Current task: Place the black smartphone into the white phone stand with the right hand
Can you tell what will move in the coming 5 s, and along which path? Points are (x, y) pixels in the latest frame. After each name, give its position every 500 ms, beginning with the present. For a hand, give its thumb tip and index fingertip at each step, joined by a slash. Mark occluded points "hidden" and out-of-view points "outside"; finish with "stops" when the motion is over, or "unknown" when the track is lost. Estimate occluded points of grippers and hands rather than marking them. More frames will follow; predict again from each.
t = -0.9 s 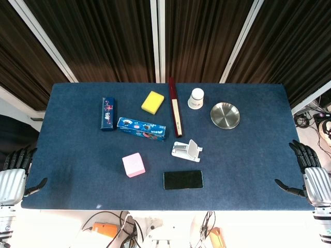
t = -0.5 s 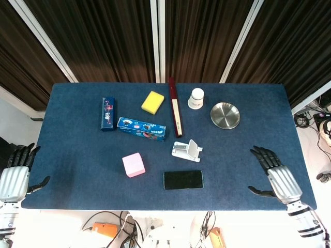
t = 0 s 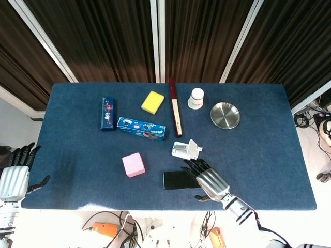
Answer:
black smartphone: (183, 180) (183, 180) (183, 180) (183, 180) (180, 179) (179, 178) (192, 162) (196, 146) (191, 142) (190, 143) (191, 145)
right robot hand: (195, 197)/(181, 167) (182, 192)/(170, 167) (176, 192)/(165, 169) (175, 191)/(165, 169) (170, 191)/(162, 168) (171, 190)/(162, 167) (183, 174)/(180, 148) (189, 156)/(190, 130) (185, 152)/(186, 127) (184, 153)/(185, 128) (184, 155)/(184, 126)

